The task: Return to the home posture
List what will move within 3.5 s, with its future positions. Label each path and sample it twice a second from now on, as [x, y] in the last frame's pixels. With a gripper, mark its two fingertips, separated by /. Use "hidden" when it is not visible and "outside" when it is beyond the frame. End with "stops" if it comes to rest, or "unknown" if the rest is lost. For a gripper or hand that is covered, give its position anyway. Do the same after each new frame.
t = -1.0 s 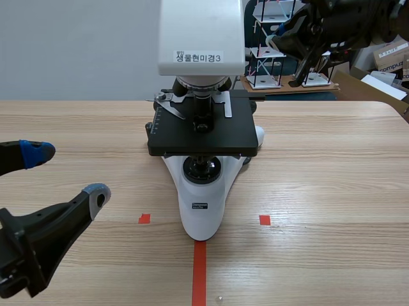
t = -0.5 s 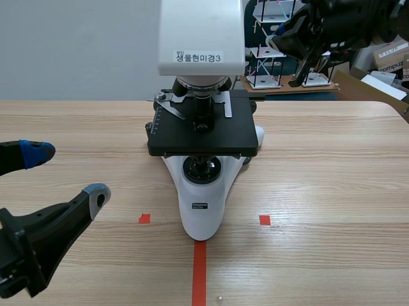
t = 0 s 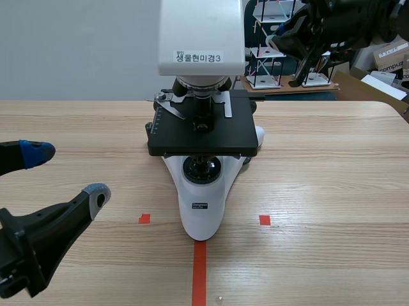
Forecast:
robot's right gripper: [278, 37]/[278, 37] [276, 36]/[277, 35] [309, 58]/[360, 19] [356, 128]/outside [342, 181]/outside [338, 185]/outside stops

